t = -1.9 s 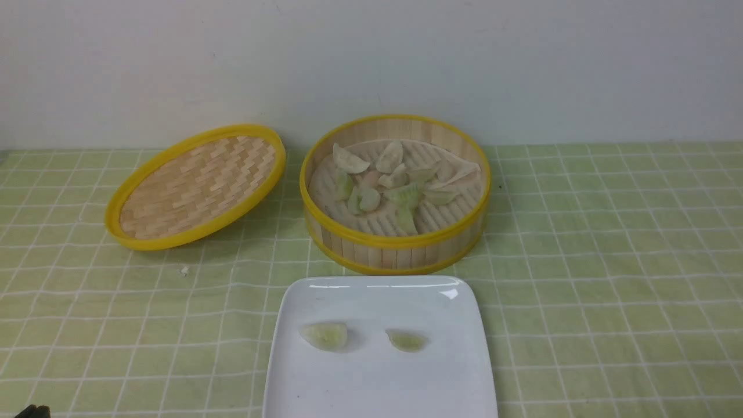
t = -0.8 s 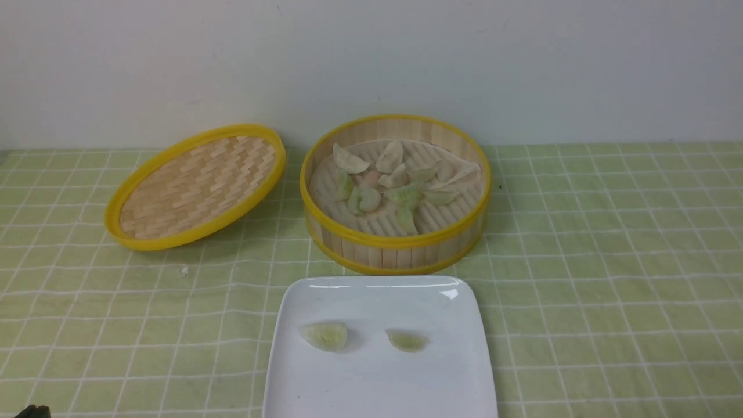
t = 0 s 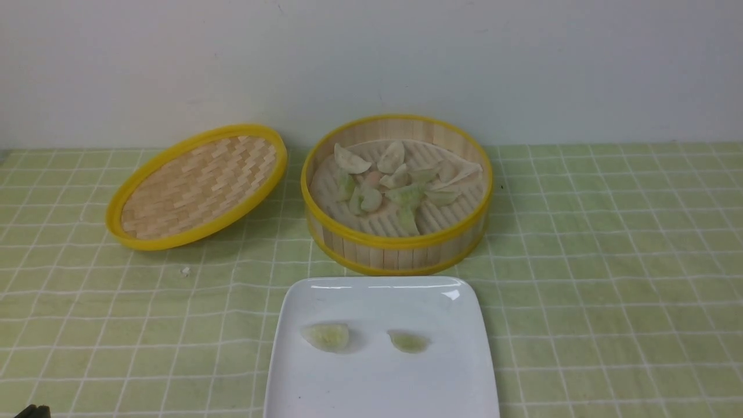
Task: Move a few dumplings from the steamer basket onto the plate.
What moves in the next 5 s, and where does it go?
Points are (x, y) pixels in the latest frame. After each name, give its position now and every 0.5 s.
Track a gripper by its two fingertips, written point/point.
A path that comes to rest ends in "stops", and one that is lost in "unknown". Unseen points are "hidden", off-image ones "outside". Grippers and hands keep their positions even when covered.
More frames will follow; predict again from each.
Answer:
pale green dumpling: (405, 217) (405, 217) (405, 217) (405, 217) hidden hidden (382, 309) (371, 326) (365, 338) stops
pale green dumpling: (440, 196) (440, 196) (440, 196) (440, 196) hidden hidden hidden (440, 196) (438, 192) (436, 186) (433, 179)
robot's right gripper: outside (690, 173)/(690, 173) (500, 148)/(504, 147) (398, 199)/(430, 186) (396, 223)/(417, 212) (402, 176)/(415, 170) (376, 321)/(388, 313) (358, 314)/(387, 296) (407, 161)/(439, 146) (419, 197)/(446, 182) (434, 200)/(445, 193)

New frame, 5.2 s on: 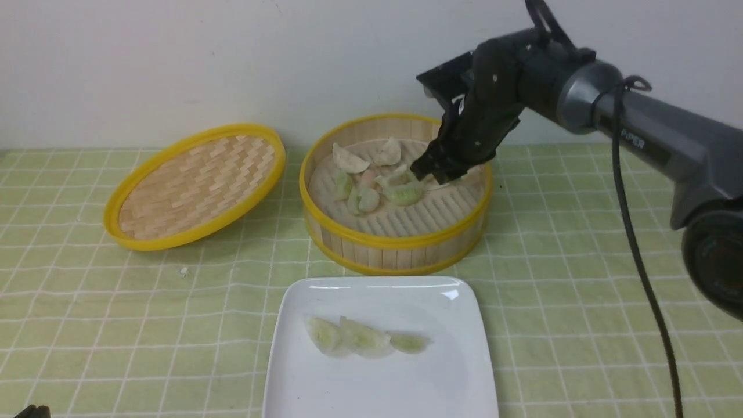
pale green dumpling: (432, 176) hidden hidden (438, 313) stops
pale green dumpling: (404, 194) (404, 194) (404, 194) (404, 194) (404, 194) (408, 220) (412, 253) (417, 286) (413, 322) (407, 358) (403, 387)
robot's right gripper: (438, 177)/(450, 170) (426, 172)/(440, 166) (418, 317)/(432, 309) (402, 278)/(440, 256) (383, 156)/(424, 141) (382, 201)/(417, 187) (389, 165)/(419, 153) (387, 222)/(421, 204) (399, 368)/(433, 349) (391, 356)/(433, 331) (470, 230)/(489, 220)

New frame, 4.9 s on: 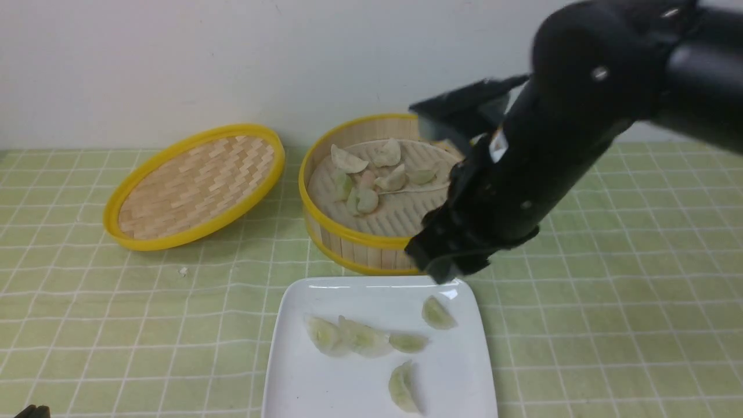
robot's right gripper: (438, 273)/(465, 257) outside outside outside outside outside outside outside outside stops

